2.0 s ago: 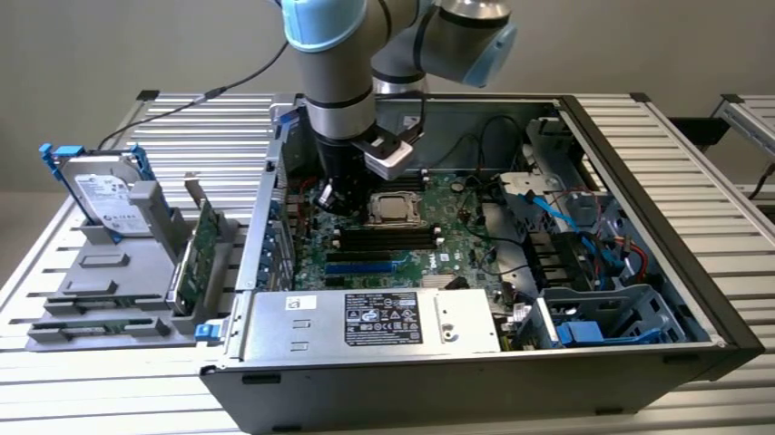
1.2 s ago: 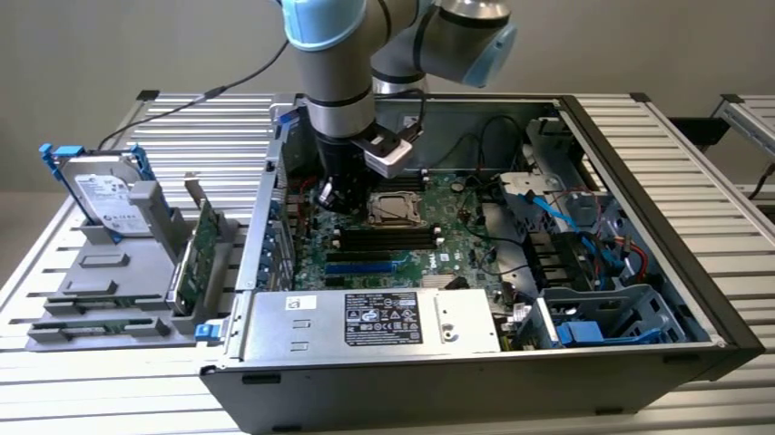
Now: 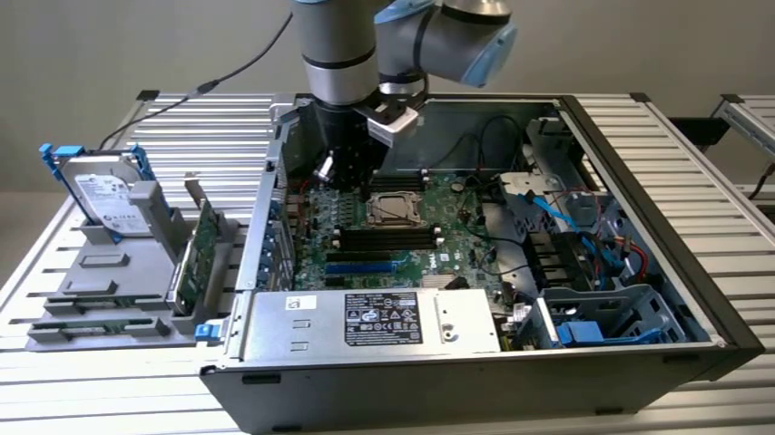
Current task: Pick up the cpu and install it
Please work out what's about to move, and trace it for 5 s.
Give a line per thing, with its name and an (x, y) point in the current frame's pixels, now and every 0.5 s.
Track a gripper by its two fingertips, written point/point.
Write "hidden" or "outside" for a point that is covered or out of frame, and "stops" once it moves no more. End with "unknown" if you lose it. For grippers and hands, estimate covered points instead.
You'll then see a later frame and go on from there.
gripper: (362, 198)/(363, 198) (371, 196)/(371, 195) (372, 199)/(372, 199) (375, 201)/(375, 201) (376, 205)/(376, 204) (375, 207)/(375, 207) (374, 211)/(374, 211) (373, 213)/(373, 213) (372, 214)/(373, 214) (369, 217)/(369, 217) (366, 220)/(366, 219)

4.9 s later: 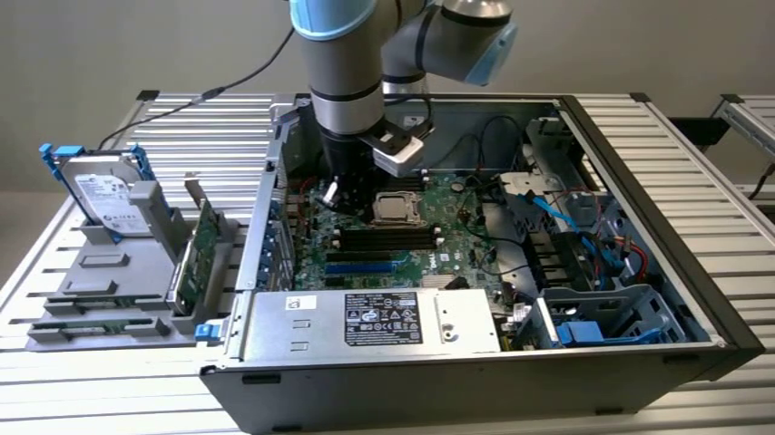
gripper: (366, 219)/(366, 219) (364, 221)/(365, 221) (364, 221)/(364, 221) (363, 221)/(363, 221) (363, 221)/(363, 221) (362, 222)/(363, 222) (362, 221)/(362, 221) (361, 220)/(362, 219) (361, 219)/(361, 219) (361, 210)/(361, 210) (361, 201)/(361, 200)

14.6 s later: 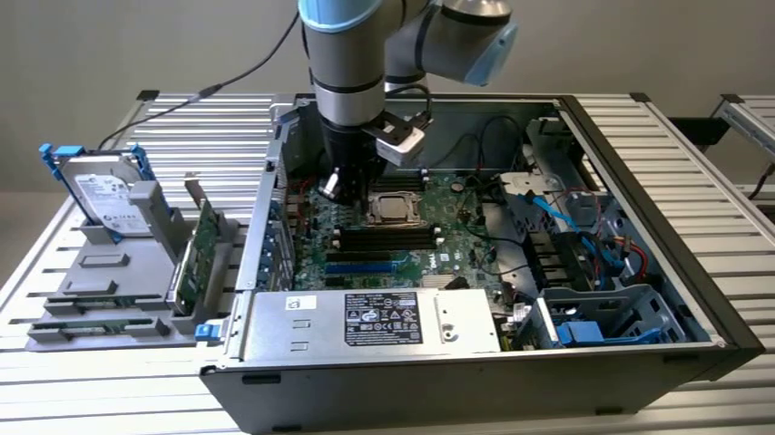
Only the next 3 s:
gripper: (361, 210)/(361, 210) (361, 206)/(361, 206) (361, 203)/(362, 203) (362, 201)/(362, 201) (364, 197)/(364, 197) stops

